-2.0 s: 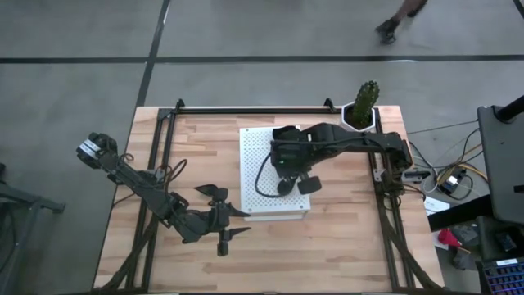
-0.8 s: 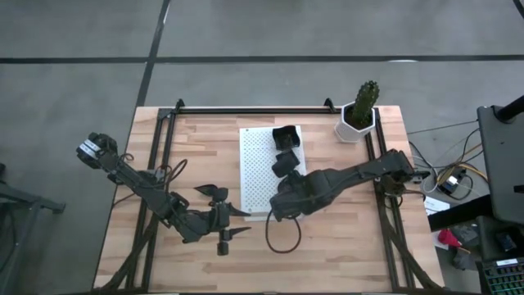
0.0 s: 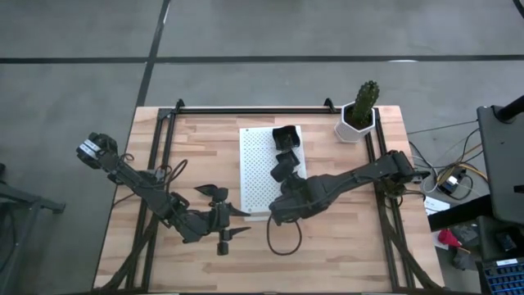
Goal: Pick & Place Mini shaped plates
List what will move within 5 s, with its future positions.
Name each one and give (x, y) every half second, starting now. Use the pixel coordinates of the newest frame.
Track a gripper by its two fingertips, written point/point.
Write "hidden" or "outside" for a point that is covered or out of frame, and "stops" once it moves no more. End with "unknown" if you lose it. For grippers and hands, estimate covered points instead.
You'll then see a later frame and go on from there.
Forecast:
robot's left gripper: (250, 215)/(250, 227) (250, 215)/(250, 227) (250, 215)/(250, 227) (249, 213)/(250, 225) (237, 218)/(238, 229) (206, 215)/(208, 225) (196, 211)/(198, 221) (192, 201)/(193, 211) (195, 206)/(195, 215) (195, 206)/(195, 212) (197, 213)/(197, 213)
robot's right gripper: (288, 179)/(288, 179) (289, 181)/(287, 178) (288, 181)/(288, 181) (278, 215)/(278, 215) (289, 241)/(289, 241) (296, 244)/(296, 244) (302, 255)/(302, 255) (312, 250)/(312, 250) stops

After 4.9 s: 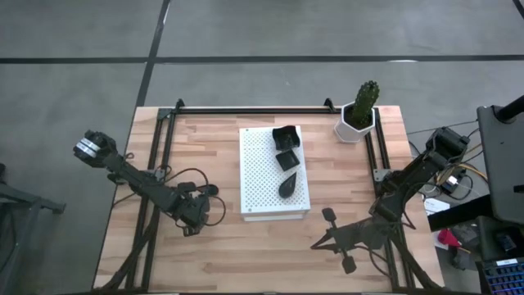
black teardrop mini plate: (206, 190) (207, 202) (221, 223) (235, 244) (237, 254) (243, 263) (251, 268) (255, 269) (258, 268) (260, 265) (262, 261)
robot's left gripper: (197, 212)/(197, 212) (208, 220)/(208, 220) (235, 222)/(235, 222) (241, 241)/(241, 241) (244, 247)/(244, 247) (247, 263)/(247, 263) (260, 267)/(260, 267) (264, 268)/(264, 268) (265, 266)/(265, 266) (268, 264)/(268, 264) (270, 263)/(270, 263)
robot's right gripper: (311, 248)/(311, 248) (309, 243)/(309, 243) (307, 243)/(307, 242) (303, 243)/(303, 243) (282, 255)/(279, 248) (270, 266)/(267, 261) (270, 272)/(267, 267) (271, 275)/(268, 270) (270, 274)/(267, 270) stops

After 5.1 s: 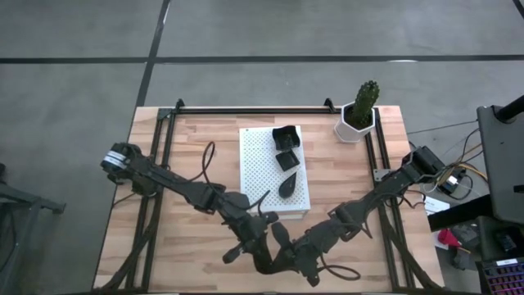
black teardrop mini plate: (262, 261) (261, 258) (260, 256) (260, 250) (264, 235) (279, 213) (286, 191) (287, 187) stops
robot's left gripper: (271, 262)/(270, 262) (268, 256)/(263, 262) (264, 255)/(255, 264) (254, 248)/(242, 257) (242, 239)/(230, 250) (247, 226)/(237, 238) (242, 216)/(235, 228) (243, 211)/(236, 224) stops
robot's right gripper: (268, 271)/(268, 271) (266, 266)/(266, 266) (265, 263)/(265, 263) (265, 260)/(265, 260) (268, 245)/(268, 245) (281, 224)/(281, 224) (291, 200)/(291, 200) (294, 187)/(294, 187) (289, 191)/(289, 191) stops

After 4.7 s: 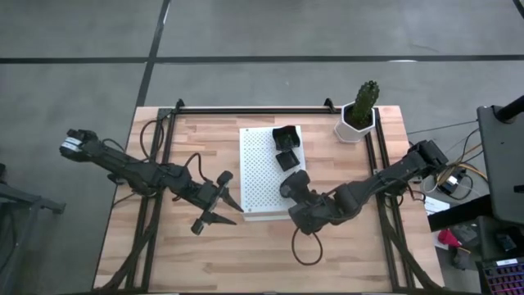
robot's left gripper: (243, 211)/(236, 224) (243, 211)/(236, 224) (243, 212)/(236, 224) (235, 212)/(230, 223) (208, 179)/(211, 188) (201, 174)/(204, 181) (205, 176)/(207, 183) (205, 178)/(207, 185) (206, 177)/(208, 184) (207, 179)/(208, 184) (208, 180)/(208, 180)
robot's right gripper: (290, 193)/(289, 191) (291, 194)/(289, 190) (291, 193)/(289, 187) (291, 197)/(290, 192) (292, 203)/(291, 200) stops

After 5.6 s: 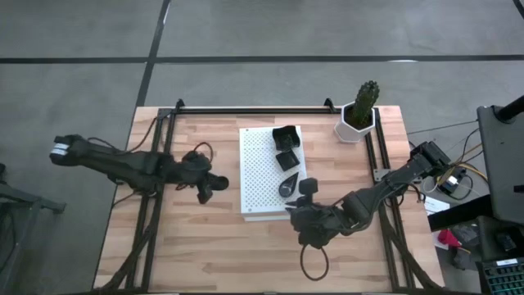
black teardrop mini plate: (216, 183) (229, 179) (241, 175) (252, 172) (256, 174) (258, 175) (260, 175) (266, 172) (274, 168) (282, 163) (287, 173)
robot's left gripper: (216, 178)/(216, 178) (223, 164)/(223, 164) (239, 167)/(239, 167) (251, 168)/(251, 168) (256, 171)/(256, 171) (257, 172)/(257, 172) (260, 176)/(260, 176) (264, 183)/(265, 187) (263, 185)/(267, 195) (260, 184)/(264, 194) (252, 181)/(257, 190)
robot's right gripper: (287, 206)/(287, 203) (276, 201)/(277, 198) (264, 186)/(266, 180) (261, 181)/(263, 176) (262, 178)/(263, 175) (263, 175)/(264, 173) (266, 171)/(266, 171) (268, 164)/(268, 164) (270, 163)/(270, 163) (284, 155)/(284, 155) (283, 169)/(283, 169)

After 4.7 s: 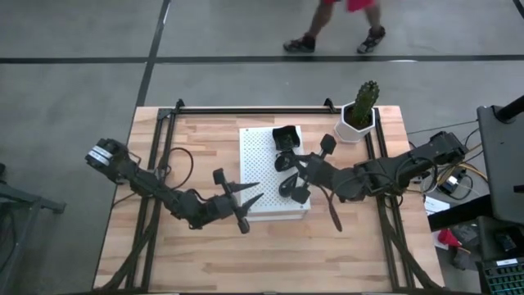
black teardrop mini plate: (285, 161) (288, 181) hidden hidden hidden (288, 185) stops
robot's left gripper: (258, 184)/(263, 193) (245, 185)/(250, 194) (237, 185)/(240, 195) (235, 184)/(238, 194) (235, 185)/(238, 194) (244, 200)/(244, 200) (227, 195)/(227, 195) (220, 186)/(220, 186) (213, 183)/(213, 183) (211, 179)/(211, 179) (206, 179)/(206, 179)
robot's right gripper: (287, 154)/(287, 154) (288, 171)/(288, 171) (292, 178)/(292, 178) (288, 178)/(288, 178) (283, 182)/(283, 182) (285, 192)/(285, 192) (295, 199)/(295, 199) (304, 201)/(304, 201) (320, 192)/(320, 192) (326, 190)/(326, 190) (330, 189)/(330, 189)

